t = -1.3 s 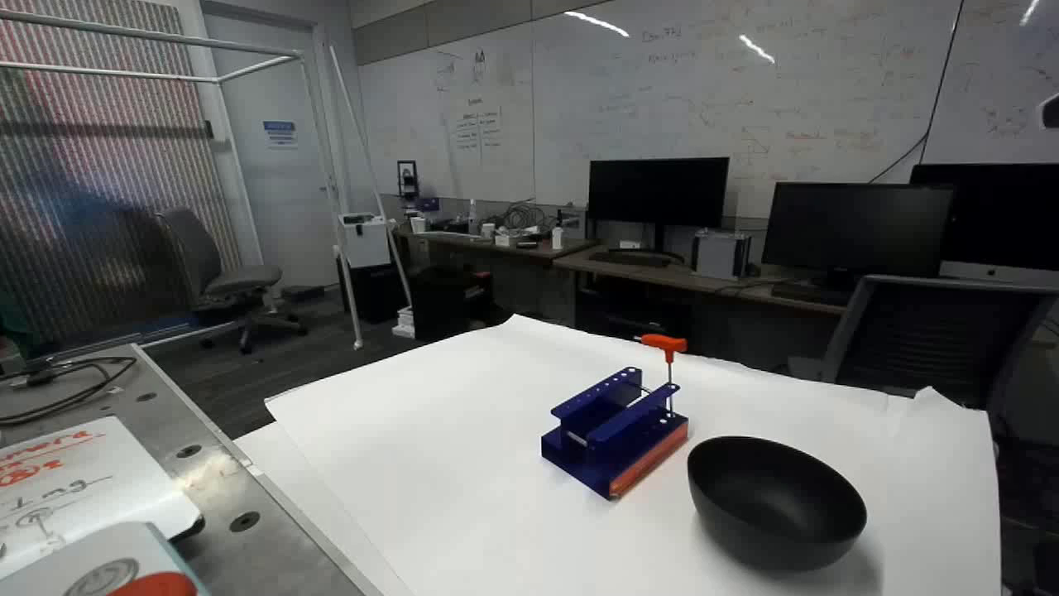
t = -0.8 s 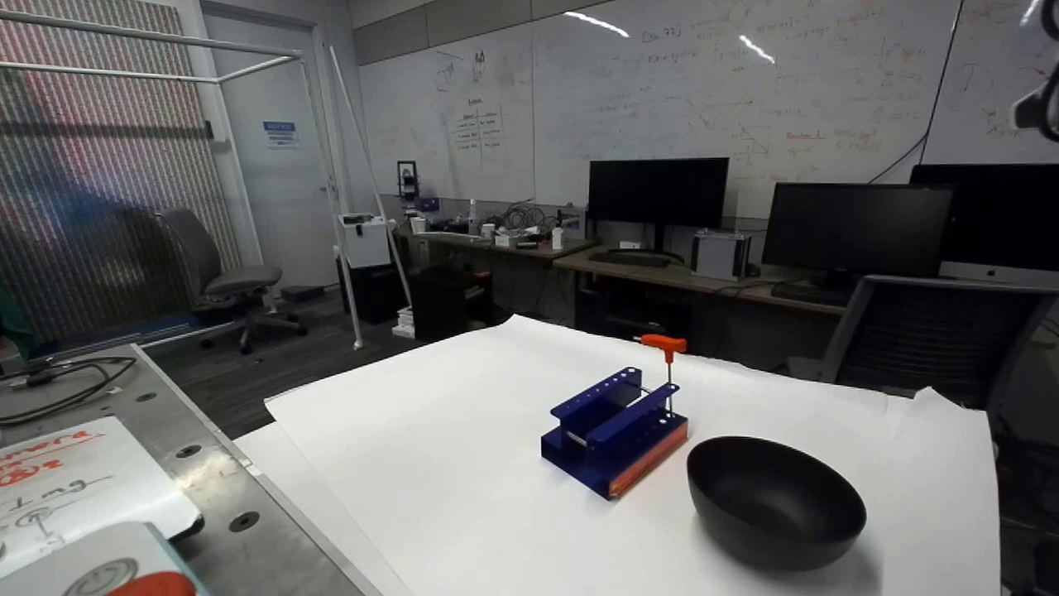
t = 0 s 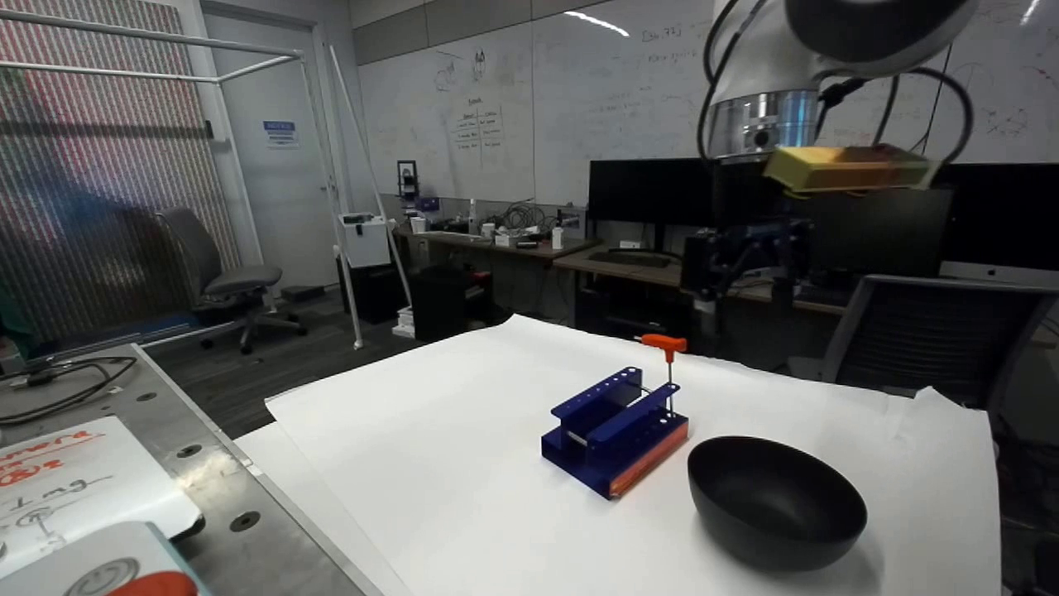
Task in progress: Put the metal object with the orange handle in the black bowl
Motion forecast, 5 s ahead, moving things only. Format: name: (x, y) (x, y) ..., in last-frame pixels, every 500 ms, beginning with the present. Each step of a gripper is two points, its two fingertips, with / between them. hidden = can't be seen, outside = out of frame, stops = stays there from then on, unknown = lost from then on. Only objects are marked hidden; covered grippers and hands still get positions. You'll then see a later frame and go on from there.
orange-handled hex key: (665, 363) (665, 363) (665, 363) (665, 363) (665, 363) (664, 363) (681, 318) (722, 297) (729, 392) (735, 437) (740, 459)
gripper: (775, 321)/(713, 336) (703, 333)/(640, 343) (697, 338)/(639, 348) (693, 342)/(639, 354) (686, 349)/(661, 355) (679, 356)/(667, 359) (687, 314)/(674, 316) (744, 261)/(727, 262) (739, 365)/(721, 367) (743, 407)/(725, 410) (749, 434)/(731, 437)

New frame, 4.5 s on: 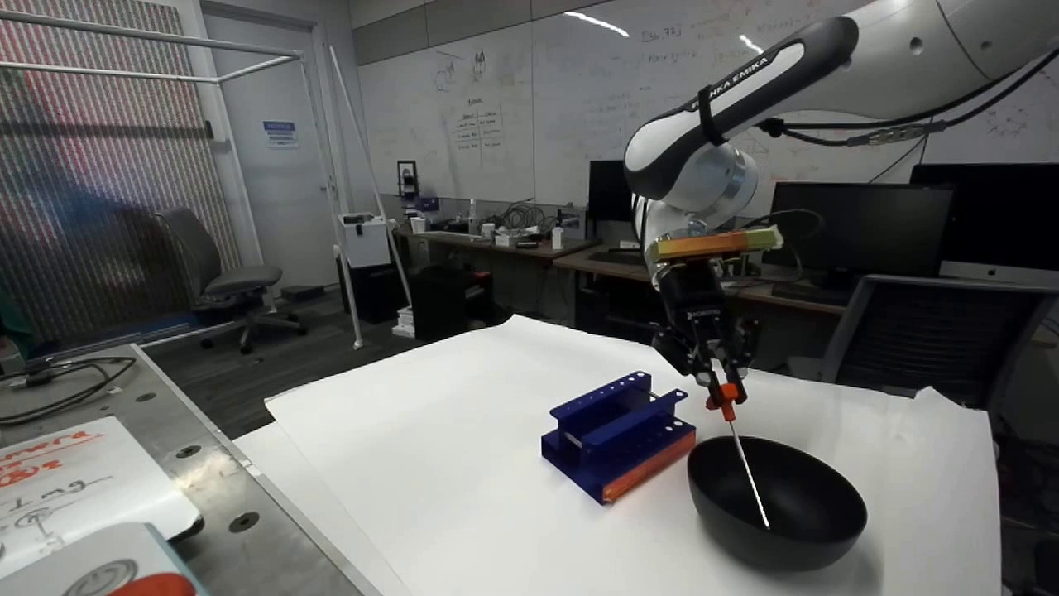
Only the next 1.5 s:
orange-handled hex key: (735, 435) (739, 457) stops
gripper: (743, 406)/(725, 408) (748, 433)/(731, 436) (752, 436)/(730, 440) (771, 433)/(707, 446)

